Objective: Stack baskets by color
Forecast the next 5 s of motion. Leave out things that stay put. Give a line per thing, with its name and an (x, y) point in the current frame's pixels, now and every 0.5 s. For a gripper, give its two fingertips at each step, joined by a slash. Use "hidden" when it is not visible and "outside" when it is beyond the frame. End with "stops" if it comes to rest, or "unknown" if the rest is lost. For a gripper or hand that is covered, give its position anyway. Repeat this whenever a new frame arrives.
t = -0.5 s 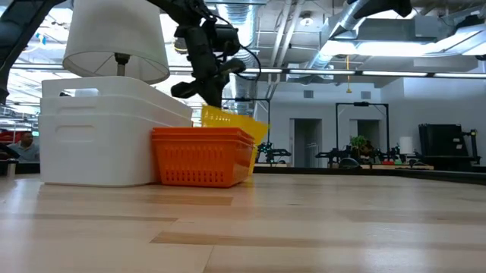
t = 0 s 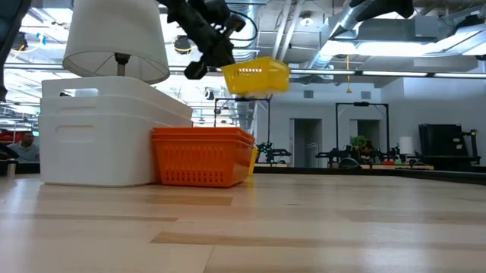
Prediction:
yellow plastic basket: (256, 77) (243, 99) (231, 121) (223, 135) (222, 141) (221, 152) (222, 157) stops
robot's left gripper: (237, 78)/(237, 78) (226, 88)/(226, 88) (207, 117)/(207, 117) (199, 122)/(199, 122) (200, 121)/(201, 120) (196, 123)/(204, 118) (195, 135)/(195, 135) (216, 77)/(217, 77) outside outside (106, 7)/(105, 5)
robot's right gripper: (350, 4)/(356, 19) (350, 6)/(357, 20) (348, 5)/(355, 20) (346, 5)/(353, 20) (345, 6)/(352, 21) (345, 6)/(352, 21) (345, 6)/(352, 21) (345, 5)/(351, 21) outside/(336, 4) outside outside/(361, 19)

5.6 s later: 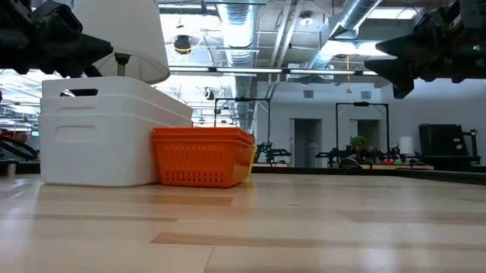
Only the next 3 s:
robot's right gripper: (376, 47)/(365, 64) (374, 70)/(365, 85) (381, 105)/(373, 116) (382, 109)/(374, 120) stops

